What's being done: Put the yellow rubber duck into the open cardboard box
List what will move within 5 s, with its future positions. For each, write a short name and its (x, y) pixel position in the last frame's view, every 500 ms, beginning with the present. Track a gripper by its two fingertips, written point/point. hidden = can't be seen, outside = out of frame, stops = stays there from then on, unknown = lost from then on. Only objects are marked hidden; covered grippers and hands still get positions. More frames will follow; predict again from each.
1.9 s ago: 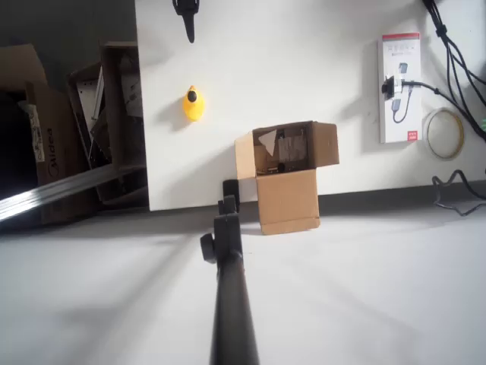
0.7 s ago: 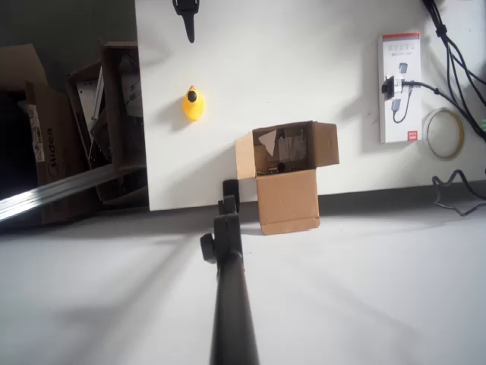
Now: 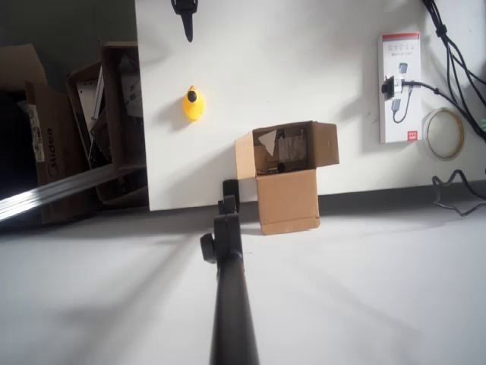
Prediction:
yellow rubber duck: (193, 104) (193, 104) (193, 104) (193, 104) (193, 104) (193, 104) (194, 103) (205, 106) (217, 109) (242, 119) (271, 131)
black robot gripper: (190, 41)/(190, 40) (181, 38)/(182, 36) (182, 71)/(182, 69) (187, 100)/(186, 93) (192, 109)/(190, 90) (193, 107)/(191, 91) (194, 105)/(192, 94) (205, 106)/(204, 96) (216, 106)/(215, 97) (241, 114)/(240, 106) (271, 125)/(268, 117)

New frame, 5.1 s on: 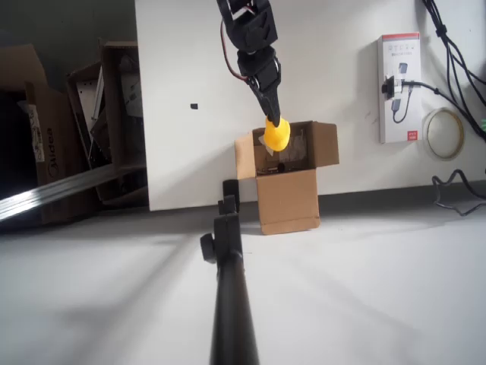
yellow rubber duck: (276, 133) (277, 136) (264, 148) stops
black robot gripper: (276, 126)/(273, 119) (278, 130)/(274, 123) (282, 137)/(271, 121) (253, 109)/(246, 97) (224, 82)/(221, 73) (181, 21)/(182, 17) (181, 4)/(181, 2) (184, 11)/(185, 9) (189, 30)/(189, 28) (195, 43)/(195, 41) (196, 43)/(196, 41)

